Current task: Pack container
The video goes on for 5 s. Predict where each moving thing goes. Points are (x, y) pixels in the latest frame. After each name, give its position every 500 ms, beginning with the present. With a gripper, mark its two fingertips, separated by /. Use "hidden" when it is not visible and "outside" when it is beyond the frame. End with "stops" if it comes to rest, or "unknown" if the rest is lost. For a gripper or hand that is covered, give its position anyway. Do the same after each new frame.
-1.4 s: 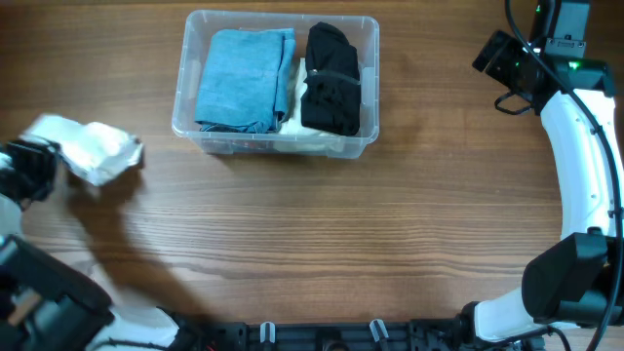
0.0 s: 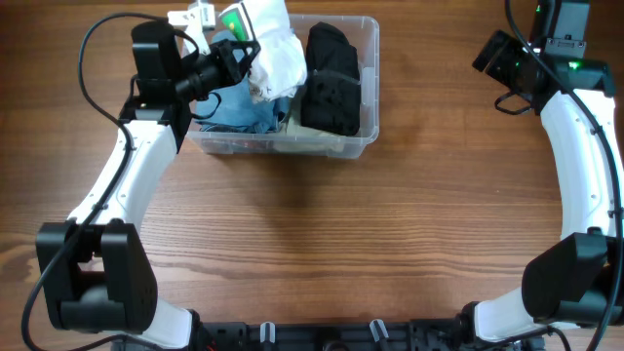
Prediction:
white folded garment with green label: (268, 47) (261, 52) (254, 58) (249, 62) stops
robot's left gripper: (256, 47)/(257, 47) (221, 51)/(227, 49) (209, 51)/(236, 40) (212, 25)/(230, 20) (210, 20)/(210, 20) (211, 50)/(211, 50) (244, 69)/(244, 69) (233, 35)/(233, 35) (202, 53)/(202, 53) (206, 71)/(206, 71) (230, 42)/(231, 42)

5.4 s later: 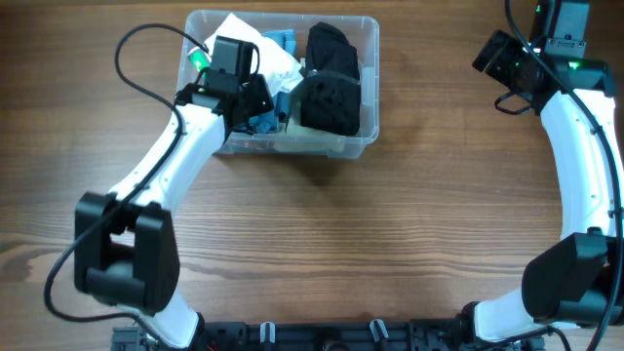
robot's left gripper: (256, 96)/(256, 96) (258, 26)/(259, 25) (276, 49)/(276, 49) (284, 43)/(284, 43) (309, 62)/(309, 62) (300, 43)/(300, 43) (292, 37)/(292, 37) (290, 44)/(290, 44) (230, 11)/(230, 11) (239, 35)/(239, 35) (233, 9)/(234, 9)

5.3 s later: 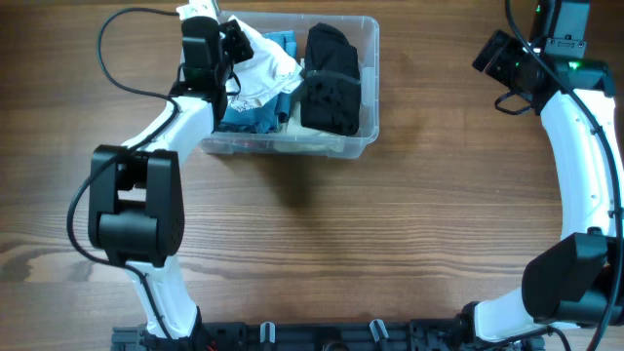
robot's left gripper: (236, 23)/(236, 23) (237, 34)/(239, 34) (196, 13)/(214, 6) (172, 133)/(224, 115) (173, 158)/(225, 139) (174, 172)/(226, 160) (177, 178)/(226, 180) (165, 177)/(216, 180) (161, 186)/(210, 185) stops

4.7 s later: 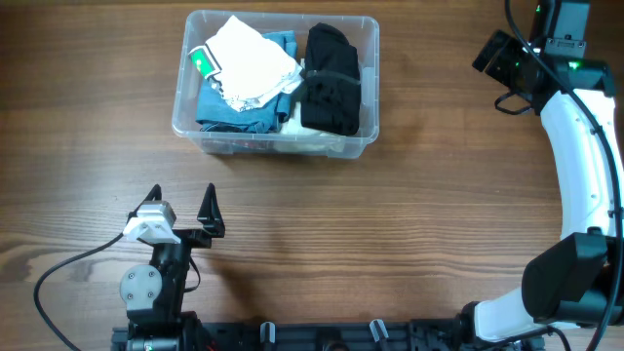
robot's right gripper: (487, 55)/(532, 81) (487, 55)/(532, 81) (540, 25)/(593, 59) (527, 103)/(578, 132) (460, 165)/(509, 168) (448, 174)/(503, 170) (442, 179)/(495, 176) stops

